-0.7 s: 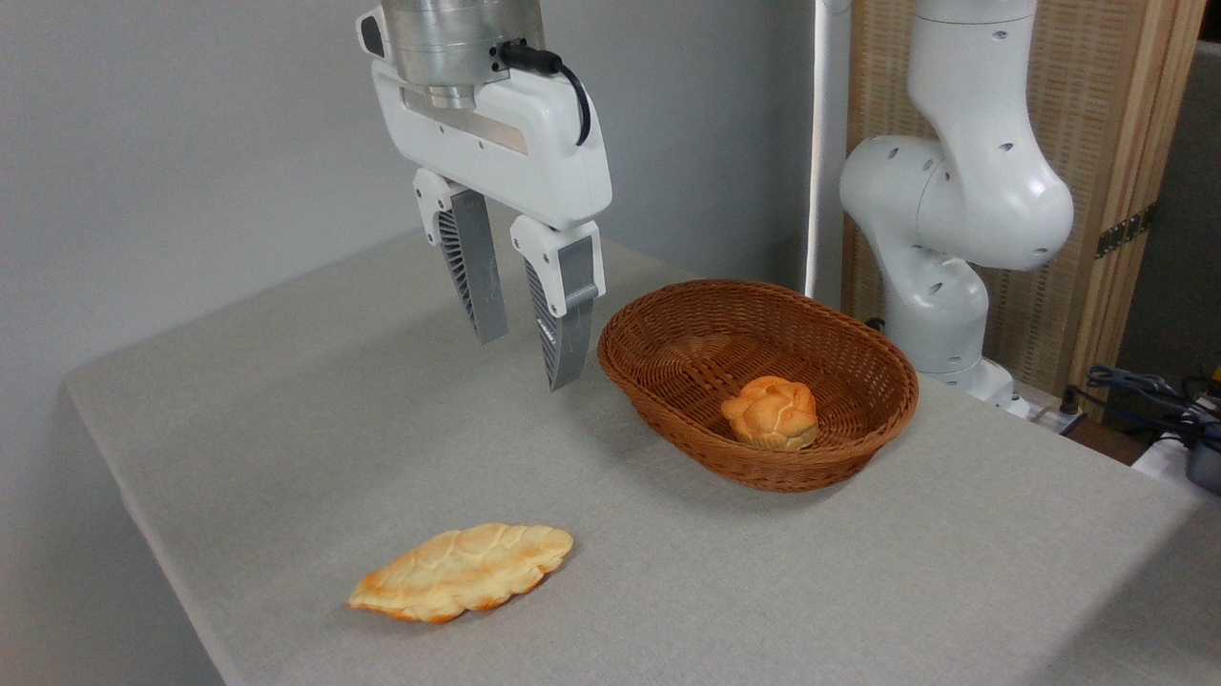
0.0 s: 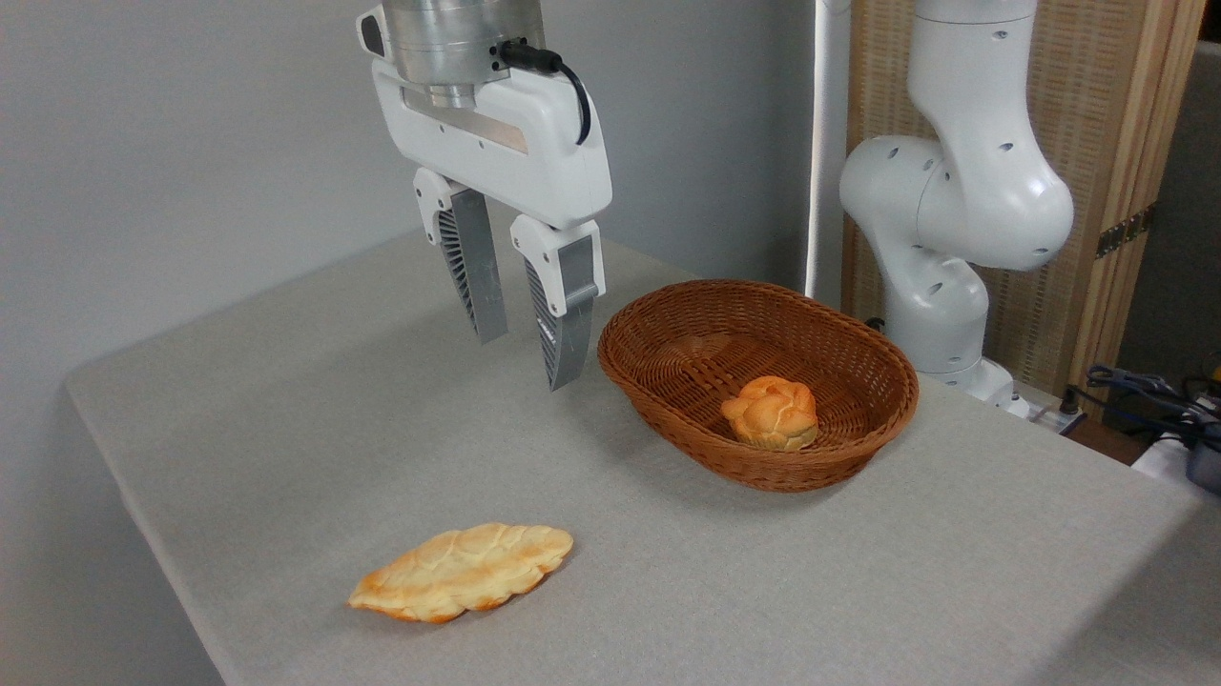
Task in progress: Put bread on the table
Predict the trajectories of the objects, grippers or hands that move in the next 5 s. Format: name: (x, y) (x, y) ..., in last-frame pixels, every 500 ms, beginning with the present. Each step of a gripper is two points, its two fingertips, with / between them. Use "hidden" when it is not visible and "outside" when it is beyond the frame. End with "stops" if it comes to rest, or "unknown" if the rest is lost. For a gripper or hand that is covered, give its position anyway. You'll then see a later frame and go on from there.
round orange bread roll: (771, 414) (771, 414) (771, 414) (771, 414) (771, 414) (768, 415) (765, 415) (763, 414) (737, 394) (689, 354) (506, 372)
white gripper with grey fingers: (492, 339)/(563, 387) (543, 322)/(608, 368) (593, 305)/(653, 349) (691, 327)/(740, 370) (753, 369)/(795, 410) (762, 393)/(799, 427) (768, 399)/(793, 426) (769, 403)/(785, 419) (743, 382)/(755, 394) (693, 339)/(704, 351) (511, 354)/(521, 366)

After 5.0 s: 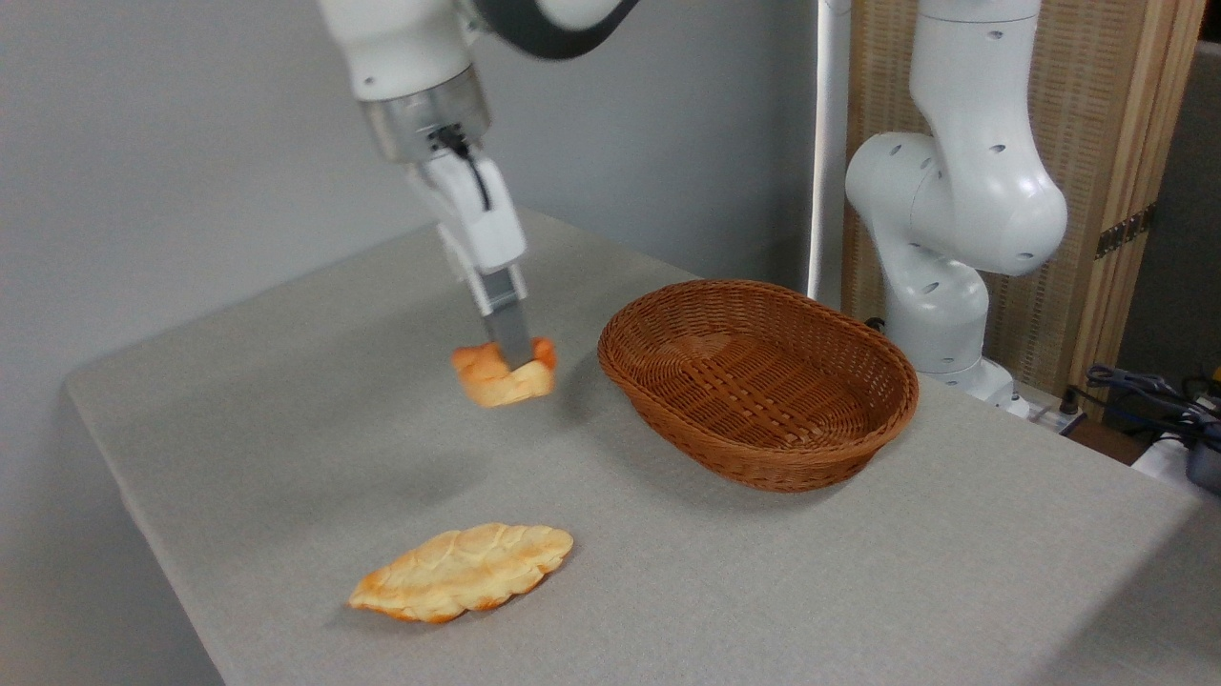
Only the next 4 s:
round orange bread roll: (506, 372) (465, 413) (432, 438) (418, 440) stops
white gripper with grey fingers: (511, 354)/(521, 366) (473, 397)/(482, 409) (440, 415)/(452, 435) (413, 388)/(443, 426) (409, 363)/(459, 405) (438, 351)/(500, 393) (467, 338)/(541, 380) (481, 335)/(558, 376) (484, 337)/(560, 377)

